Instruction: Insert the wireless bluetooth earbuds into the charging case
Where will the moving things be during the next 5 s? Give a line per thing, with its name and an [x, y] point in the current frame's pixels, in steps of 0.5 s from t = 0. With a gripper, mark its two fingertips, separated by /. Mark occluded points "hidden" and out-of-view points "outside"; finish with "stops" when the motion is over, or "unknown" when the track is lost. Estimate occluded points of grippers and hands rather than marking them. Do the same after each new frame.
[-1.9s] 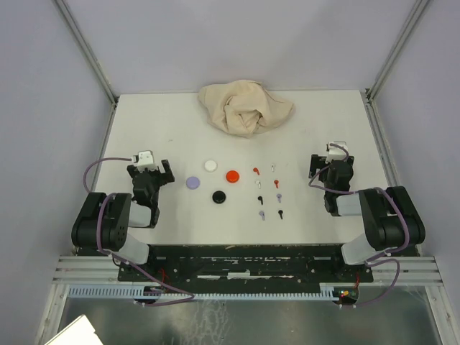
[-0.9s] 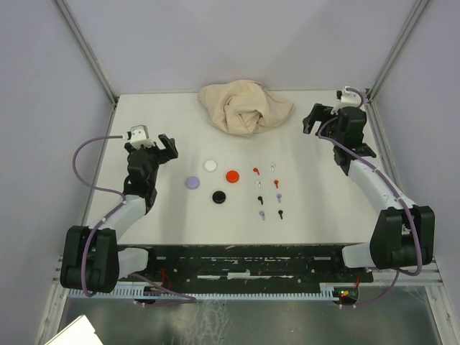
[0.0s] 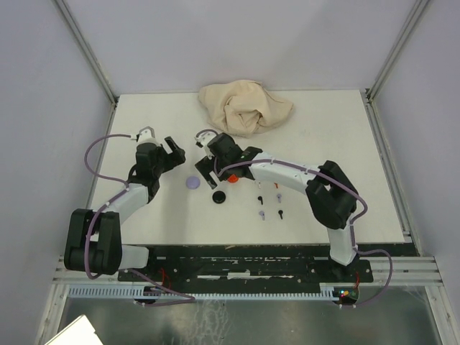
robot's left gripper: [163, 159]/[182, 151] [162, 163]/[180, 155] [162, 161]/[180, 153] [162, 162]/[180, 154] [162, 163]/[180, 154] [163, 162]/[180, 154] [188, 149]/[200, 142] [209, 144]/[214, 139] [218, 153]/[222, 150] [223, 156]/[225, 153] [224, 157]/[226, 154]
robot's right gripper: [210, 180]/[227, 165] [207, 173]/[221, 160] [210, 168]/[224, 157] [208, 171]/[220, 161] [207, 170]/[217, 160] [209, 168]/[216, 160] [222, 146]/[230, 137] [222, 158]/[228, 149] [223, 162]/[228, 153] stops

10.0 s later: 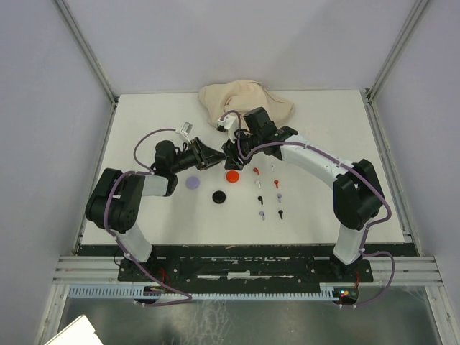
white round charging case: hidden hidden [230, 155] [226, 148] [226, 149] [225, 148] [225, 149] [222, 147] [222, 148] stops
robot's left gripper: [226, 158]/[228, 156] [226, 158]/[227, 157] [227, 152]/[228, 150] [221, 144]/[222, 142] [222, 146]/[223, 144] [222, 145]/[223, 143] [222, 145]/[223, 143] [218, 143]/[218, 140] [218, 145]/[219, 142] stops
robot's right gripper: [226, 167]/[231, 157] [226, 167]/[231, 157] [240, 132]/[259, 119] [243, 134]/[264, 125] [234, 145]/[253, 135] [231, 154]/[250, 145] [231, 154]/[250, 146] [252, 172]/[267, 166] [258, 182]/[269, 177] [256, 182]/[266, 178] [254, 183]/[262, 179]

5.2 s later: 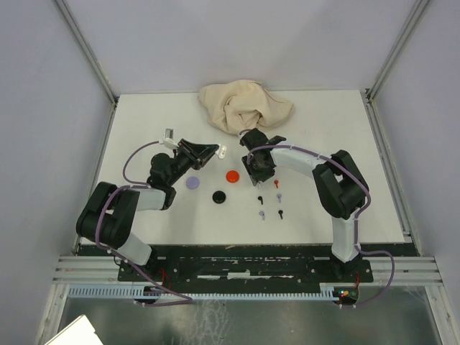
white round charging case: [221, 152] [220, 152] [219, 152] [219, 152] [223, 148] [231, 150] [233, 152] stops
white earbud: [259, 184] [259, 184] [259, 184] [257, 180] [241, 147] [235, 146] [234, 146] [235, 148] [235, 149] stops
robot's left gripper: [217, 148]/[218, 145] [216, 148]/[216, 146] [215, 148]/[216, 146] [216, 148]/[216, 146] [220, 144]/[220, 142] [230, 148]/[230, 145] [232, 147]/[232, 144] stops
robot's right gripper: [254, 184]/[262, 180] [254, 184]/[261, 181] [255, 183]/[259, 182] [255, 177]/[255, 177] [244, 144]/[244, 144] [237, 143]/[237, 143] [234, 147]/[234, 147] [236, 147]/[236, 147] [236, 149]/[236, 149] [234, 153]/[238, 148] [243, 136]/[260, 128]

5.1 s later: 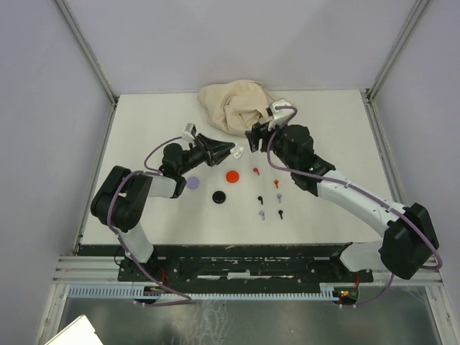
white earbud: [273, 167] [273, 167] [273, 167] [273, 167] [273, 167] [273, 167] [273, 167] [273, 167] [273, 167] hidden [249, 140]
robot's right gripper: [247, 132]/[264, 124] [265, 148]/[282, 144] [265, 158]/[280, 155] [267, 164]/[279, 162] [267, 164]/[277, 162] [268, 164]/[277, 163] [269, 166]/[276, 165] [270, 166]/[275, 165] [272, 164]/[272, 164] [267, 132]/[267, 132] [250, 141]/[250, 141]

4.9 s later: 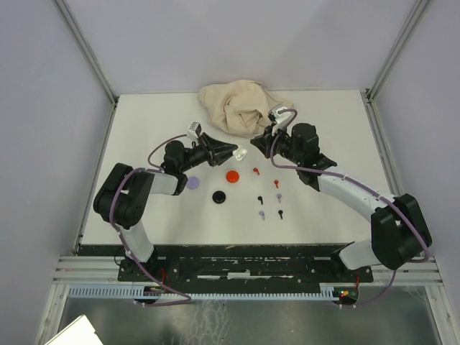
white round charging case: [240, 153] [241, 154] [241, 152] [241, 152] [241, 152] [242, 152] [242, 151] [242, 150] [238, 140] [241, 135] [244, 134]
white earbud: [241, 152] [243, 153] [242, 152] [242, 152] [243, 152] [243, 152] [244, 151] [243, 150] [239, 140] [242, 135] hidden
white earbud: [251, 139] [245, 140] [244, 145] [244, 147] [244, 147] [244, 147] [244, 148] [242, 151] [239, 141] [242, 136] hidden
robot's left gripper: [238, 150]/[238, 147] [239, 151]/[239, 148] [240, 148]/[240, 145] [240, 148]/[240, 145] [241, 149]/[240, 145] [241, 148]/[241, 145] [241, 147]/[241, 144] [241, 146]/[241, 143] [235, 140]/[235, 136] [237, 132]/[236, 128] [242, 137]/[241, 132]
robot's right gripper: [253, 139]/[253, 139] [245, 140]/[245, 140] [245, 146]/[245, 146] [245, 147]/[245, 147] [245, 147]/[245, 147] [245, 147]/[245, 147] [245, 148]/[246, 146] [246, 144]/[257, 133] [258, 138]/[279, 128] [248, 157]/[267, 146] [242, 150]/[261, 140]

